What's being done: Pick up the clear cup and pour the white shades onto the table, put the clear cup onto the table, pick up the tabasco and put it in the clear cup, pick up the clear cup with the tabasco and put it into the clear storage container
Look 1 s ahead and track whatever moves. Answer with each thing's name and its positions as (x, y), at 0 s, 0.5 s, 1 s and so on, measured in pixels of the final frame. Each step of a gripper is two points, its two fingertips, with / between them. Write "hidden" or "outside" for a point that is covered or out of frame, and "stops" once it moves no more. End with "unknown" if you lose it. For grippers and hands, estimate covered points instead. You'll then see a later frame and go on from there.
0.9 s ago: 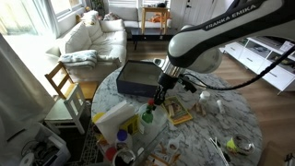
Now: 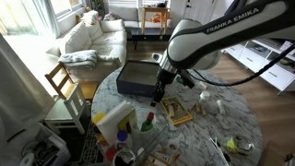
gripper: (154, 97)/(153, 106) (158, 83)/(156, 93) (166, 79)/(170, 84)

